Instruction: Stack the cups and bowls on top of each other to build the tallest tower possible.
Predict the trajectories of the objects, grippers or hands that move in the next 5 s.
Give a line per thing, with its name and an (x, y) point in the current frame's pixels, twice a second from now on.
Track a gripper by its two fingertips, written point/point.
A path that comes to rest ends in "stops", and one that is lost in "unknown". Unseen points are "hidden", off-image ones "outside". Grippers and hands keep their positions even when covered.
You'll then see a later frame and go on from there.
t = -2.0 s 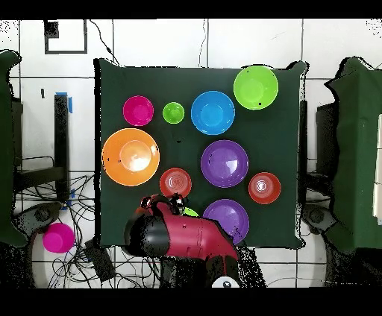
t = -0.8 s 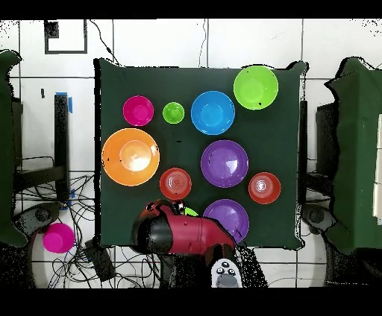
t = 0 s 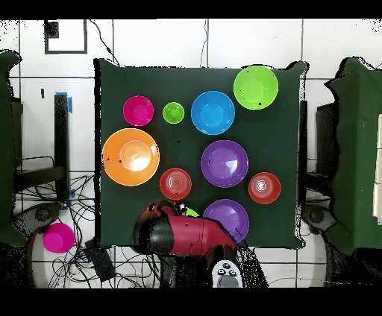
gripper: (167, 202)/(179, 202) (167, 204)/(179, 203) (168, 204)/(180, 203) (170, 204)/(182, 203) (174, 209)/(186, 208) (176, 211)/(188, 209) (178, 211)/(190, 210) (179, 211)/(191, 210) (179, 211)/(191, 210) stops

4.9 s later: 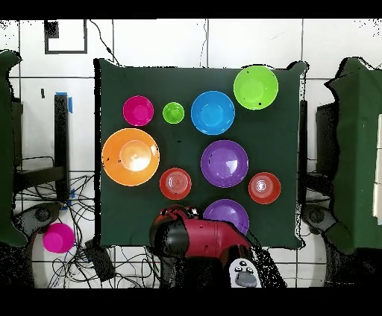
gripper: (178, 209)/(190, 208) (177, 207)/(189, 206) (177, 207)/(189, 205) (177, 204)/(189, 203) (176, 203)/(188, 202) (174, 202)/(186, 201) (175, 202)/(187, 201) (175, 202)/(187, 200) (175, 201)/(187, 200) (176, 199)/(188, 197) (186, 196)/(197, 195)

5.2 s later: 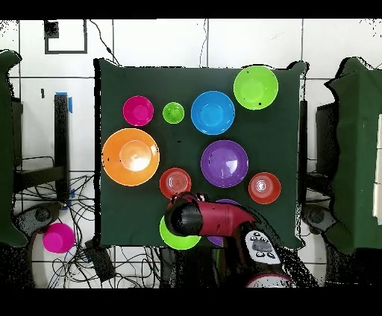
gripper: (184, 196)/(196, 195) (172, 189)/(183, 187) (167, 186)/(179, 184) (161, 188)/(173, 185) (157, 192)/(168, 190) (156, 194)/(168, 192) (156, 194)/(168, 192) (157, 194)/(169, 192) (155, 196)/(167, 194) stops

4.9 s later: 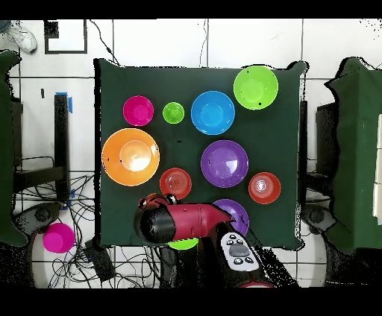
gripper: (154, 198)/(166, 196) (154, 198)/(166, 196) (154, 198)/(166, 195) (155, 198)/(167, 196) (160, 202)/(172, 200) (161, 202)/(173, 200) (164, 203)/(175, 201) (165, 204)/(177, 201) (169, 204)/(180, 202) stops

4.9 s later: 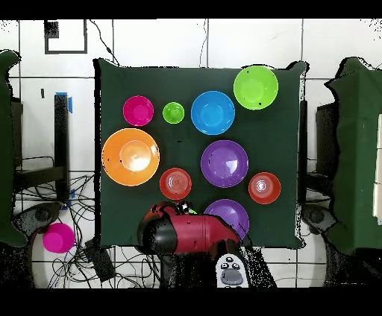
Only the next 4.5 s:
gripper: (170, 204)/(181, 202) (170, 204)/(181, 202) (170, 203)/(182, 202) (174, 196)/(186, 195) (176, 178)/(189, 177) (170, 154)/(183, 153) (170, 143)/(183, 142) (175, 142)/(187, 142) (177, 139)/(189, 140) (178, 124)/(190, 126)

